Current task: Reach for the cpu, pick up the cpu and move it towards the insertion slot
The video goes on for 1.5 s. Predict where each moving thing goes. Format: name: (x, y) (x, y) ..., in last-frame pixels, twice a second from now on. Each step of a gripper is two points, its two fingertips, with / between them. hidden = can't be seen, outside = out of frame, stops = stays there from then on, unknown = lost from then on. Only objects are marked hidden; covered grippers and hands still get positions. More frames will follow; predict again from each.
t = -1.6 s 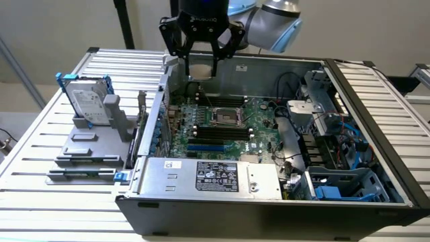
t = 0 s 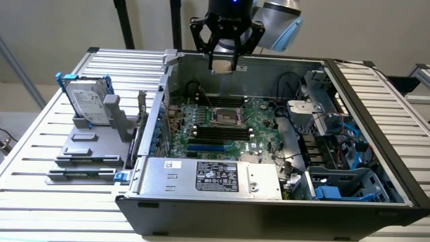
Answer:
square beige cpu: (222, 67) (227, 67) (231, 68) (233, 68)
gripper: (234, 69)/(213, 68) (239, 70)/(219, 69) (242, 70)/(223, 69) (244, 71)/(224, 70)

